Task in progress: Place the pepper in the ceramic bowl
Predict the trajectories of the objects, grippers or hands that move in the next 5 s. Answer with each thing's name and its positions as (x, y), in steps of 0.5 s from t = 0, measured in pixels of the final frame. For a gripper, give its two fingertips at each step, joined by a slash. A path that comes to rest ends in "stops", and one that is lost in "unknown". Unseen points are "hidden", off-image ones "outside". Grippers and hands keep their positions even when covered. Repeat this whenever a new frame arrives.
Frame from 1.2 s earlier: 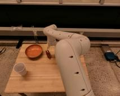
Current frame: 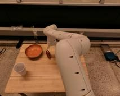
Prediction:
robot's right gripper: (47, 50)/(58, 49) (47, 50)/(58, 49) (47, 50)/(58, 49) (47, 50)/(58, 48) (44, 53)/(54, 49) (43, 55)/(53, 51) (46, 55)/(52, 53) (48, 52)/(48, 52) (41, 49)/(42, 49) (36, 51)/(37, 51) (32, 51)/(36, 48)

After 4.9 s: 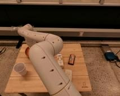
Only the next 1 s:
robot's right gripper: (33, 51)/(36, 49) (29, 51)/(37, 46) (29, 52)/(38, 45)

